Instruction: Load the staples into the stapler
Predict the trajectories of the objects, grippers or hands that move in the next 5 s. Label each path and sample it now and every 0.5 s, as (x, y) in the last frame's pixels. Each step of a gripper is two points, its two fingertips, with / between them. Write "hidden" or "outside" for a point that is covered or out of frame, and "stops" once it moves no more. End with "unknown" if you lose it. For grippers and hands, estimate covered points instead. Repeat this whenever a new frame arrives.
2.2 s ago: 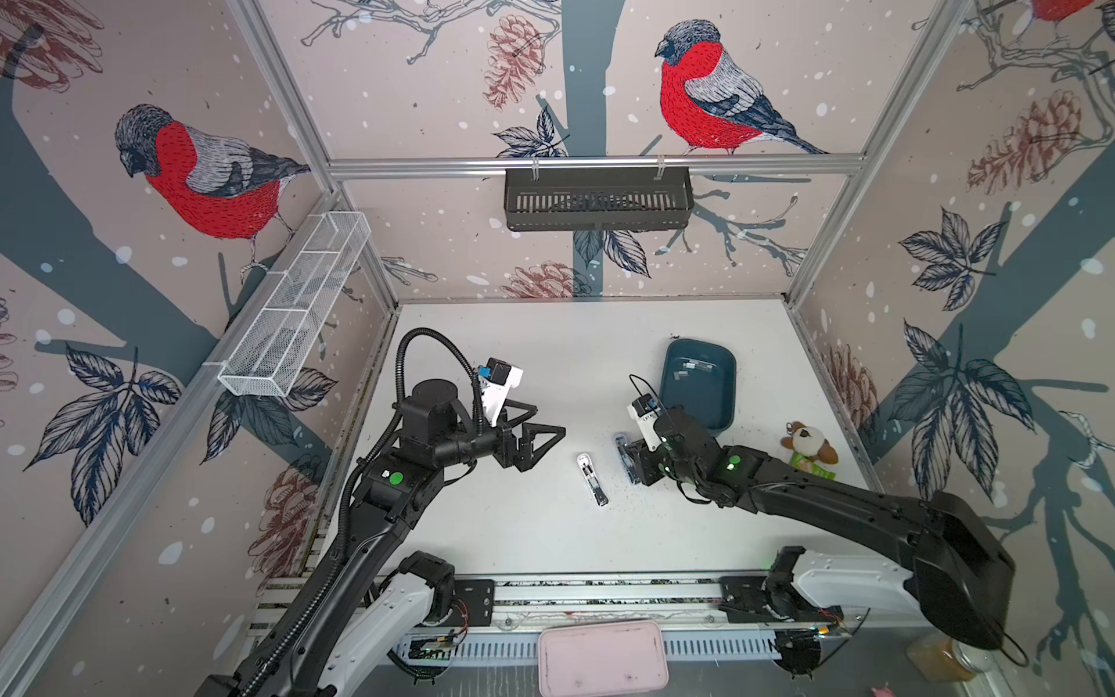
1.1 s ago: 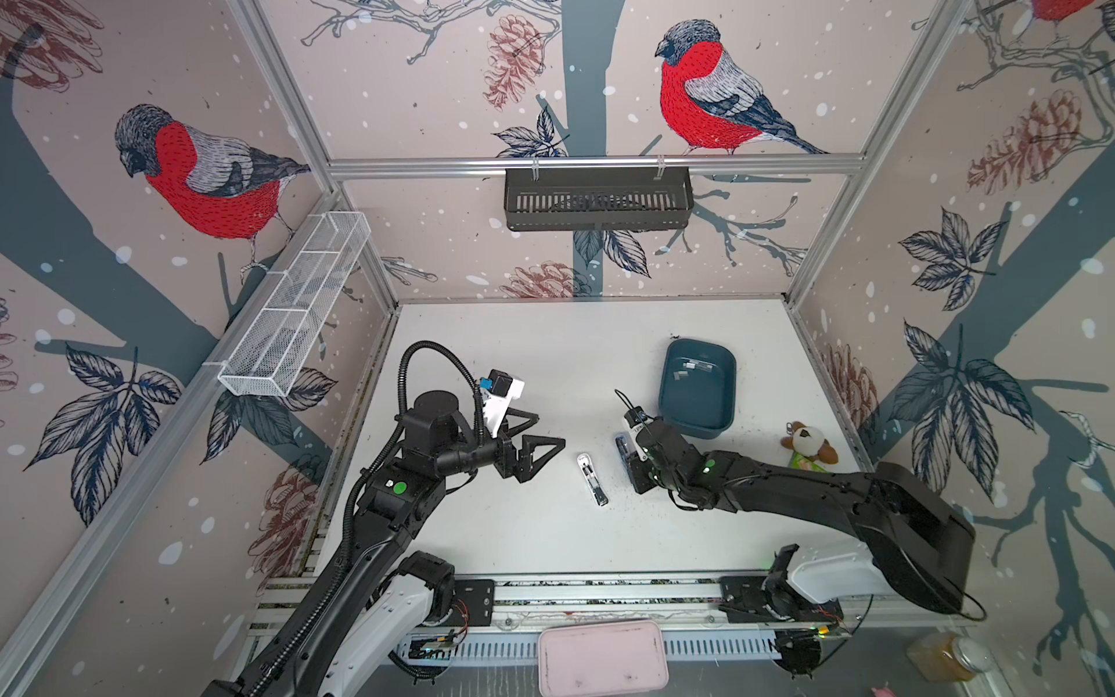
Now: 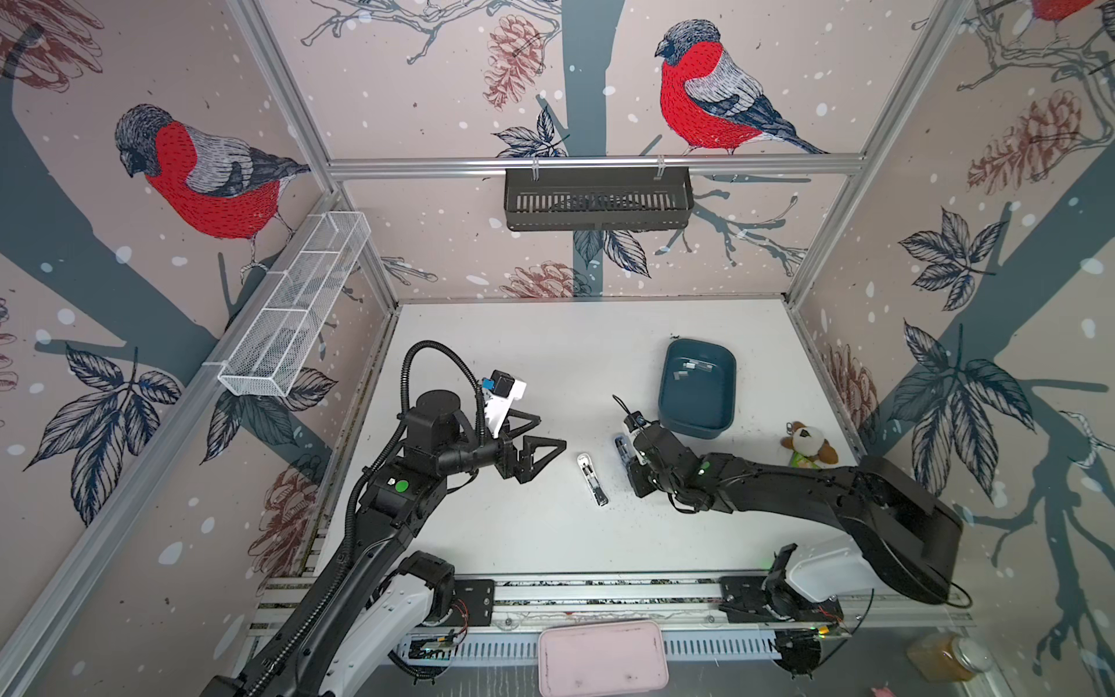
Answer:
robot's left gripper: (540, 420)/(564, 444) (540, 420)/(565, 444) (541, 420)/(565, 444) (547, 415)/(571, 440) (560, 401)/(585, 425) stops
robot's right gripper: (628, 466)/(633, 463) (627, 467)/(635, 463) (626, 463)/(635, 459) (634, 436)/(644, 433) (685, 380)/(695, 381) (687, 372)/(696, 374) (680, 375)/(686, 376) (676, 378)/(681, 379) (675, 374)/(677, 374) (682, 382)/(683, 382) (686, 378)/(688, 379)

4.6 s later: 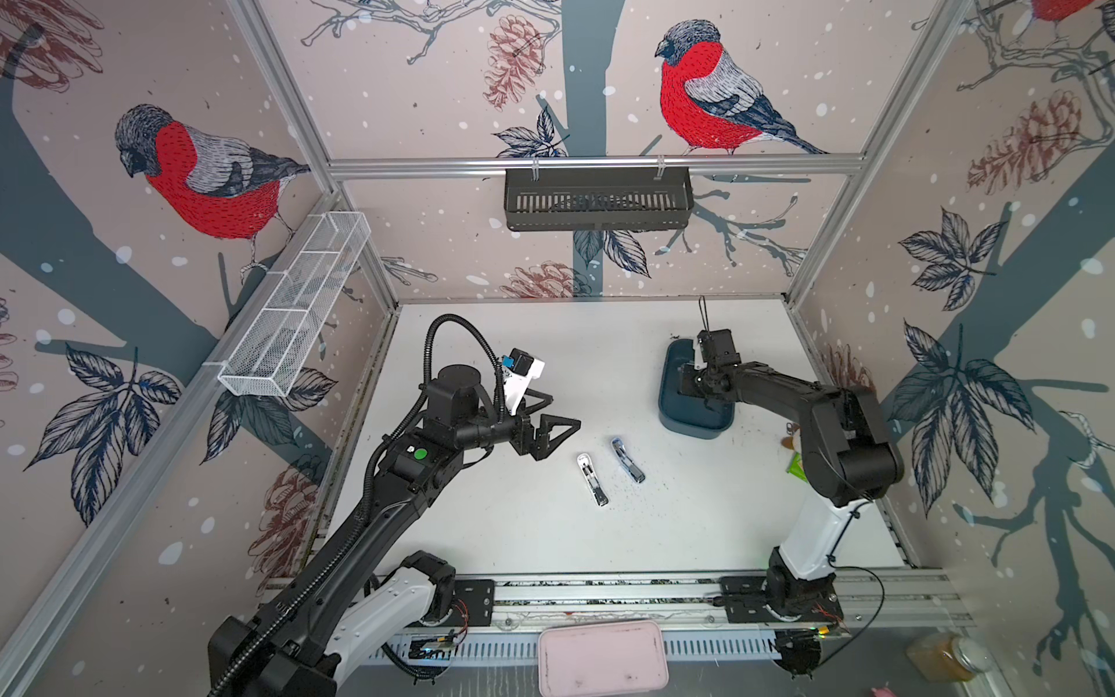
robot's left gripper: (553, 399)/(579, 424) (552, 397)/(578, 421) (552, 399)/(579, 421) (552, 399)/(579, 421) (550, 398)/(577, 419) (550, 398)/(577, 419) (550, 399)/(577, 419) (544, 394)/(571, 413) (528, 387)/(559, 401) stops
robot's right gripper: (684, 383)/(685, 383) (685, 378)/(690, 379) (679, 385)/(689, 387) (677, 388)/(687, 389) (674, 389)/(684, 390) (678, 388)/(683, 388) (680, 384)/(685, 384) (662, 366)/(667, 366) (609, 380)/(614, 379) (595, 399)/(600, 399) (593, 400)/(603, 400)

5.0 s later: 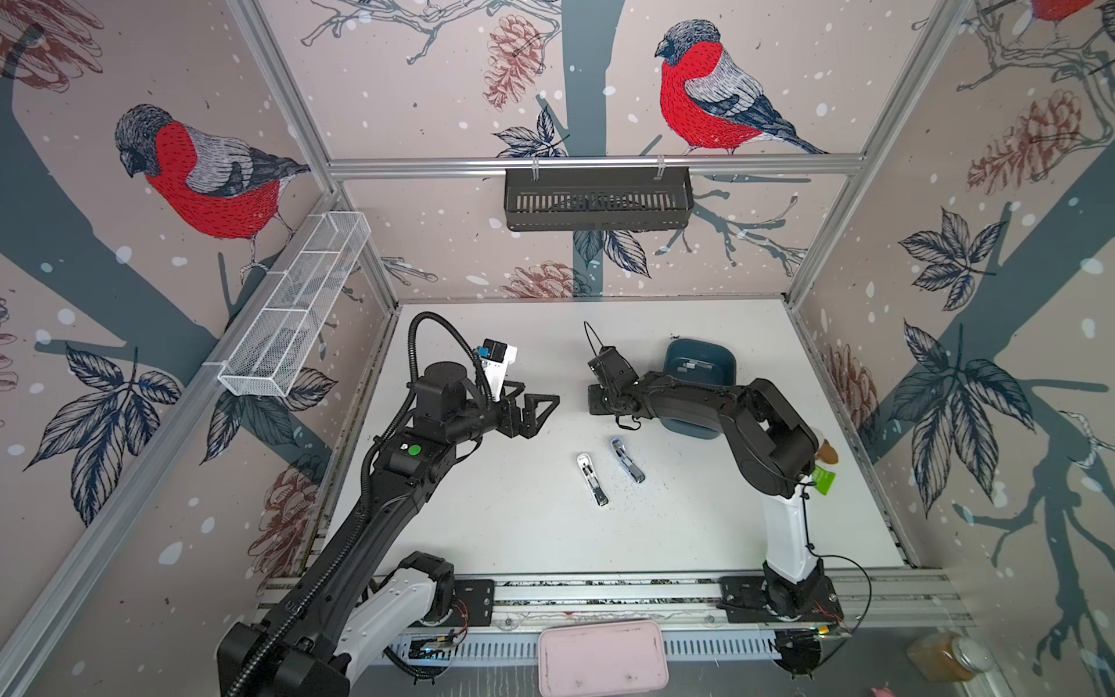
robot's left gripper: (525, 386)/(558, 399) (525, 386)/(558, 399) (526, 387)/(558, 399) (542, 395)/(572, 405) (562, 408)/(586, 410) (583, 402)/(600, 404) (593, 401)/(606, 403) (594, 407)/(603, 408) (594, 409)/(599, 409) stops
robot's right gripper: (593, 400)/(603, 400) (596, 407)/(606, 406) (592, 407)/(600, 406) (621, 403)/(632, 401) (635, 420)/(665, 408) (637, 425)/(669, 411) (645, 425)/(679, 412) stops

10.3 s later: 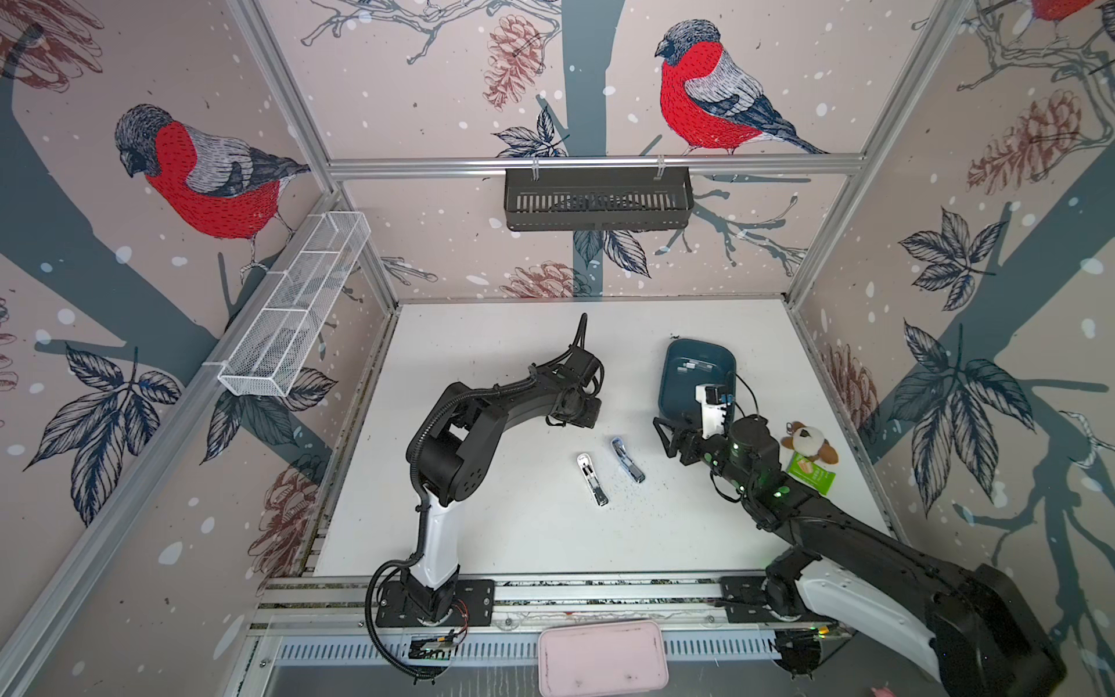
small silver staple strip: hidden hidden hidden hidden (591, 401) (595, 389) (600, 377) stops
robot's left gripper: (584, 419)/(588, 420) (585, 419)/(585, 420) (580, 429)/(581, 429) (581, 421)/(582, 421) (585, 403)/(586, 402) (592, 390)/(593, 390) (597, 380)/(597, 380) (601, 378)/(601, 378) stops
robot's right gripper: (655, 420)/(682, 413) (655, 420)/(682, 413) (654, 421)/(681, 415) (652, 422)/(675, 414) (638, 403)/(653, 398) (630, 391)/(636, 388) (625, 377)/(625, 378) (617, 369)/(614, 372) stops

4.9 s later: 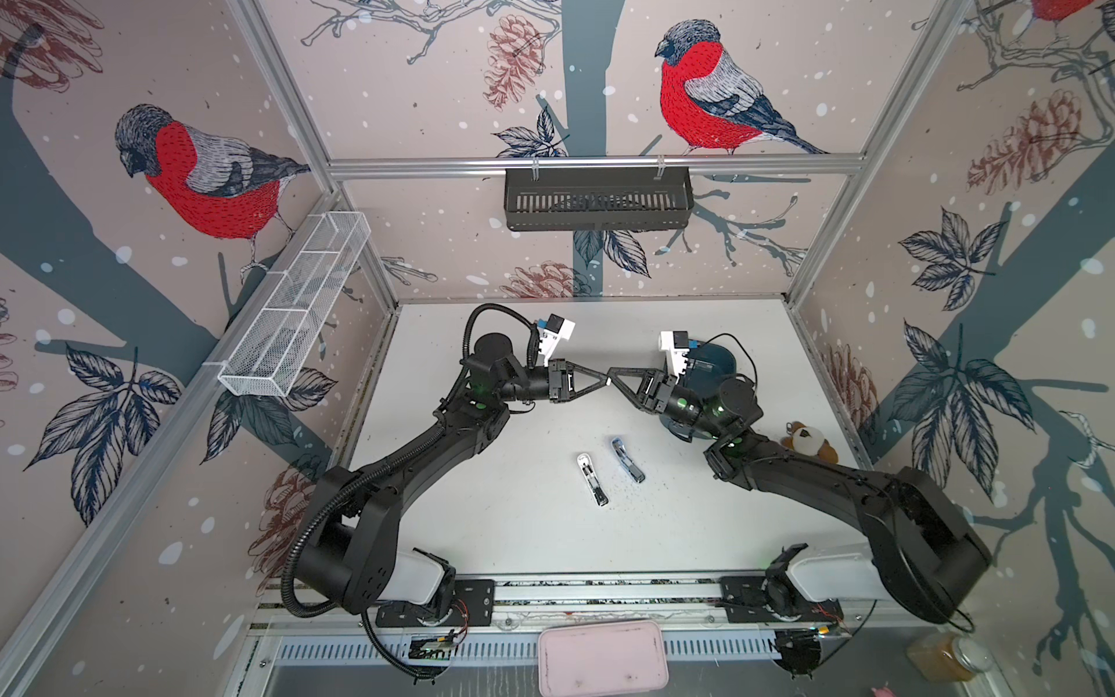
small silver staple strip: (608, 378) (608, 378) (608, 378) (608, 380) (611, 393) (617, 413) hidden hidden hidden hidden hidden
robot's left gripper: (608, 380)/(608, 380) (608, 381)/(609, 381) (608, 381)/(609, 380) (601, 378)/(602, 377) (567, 384)/(577, 382) (536, 397)/(559, 405) (522, 421)/(549, 437) (508, 431)/(538, 449) (498, 439)/(528, 455) stops
robot's right gripper: (610, 371)/(608, 373) (610, 371)/(609, 372) (610, 371)/(610, 372) (610, 371)/(610, 372) (612, 384)/(613, 385) (615, 409)/(619, 408) (602, 455)/(608, 452) (594, 478)/(600, 475) stops

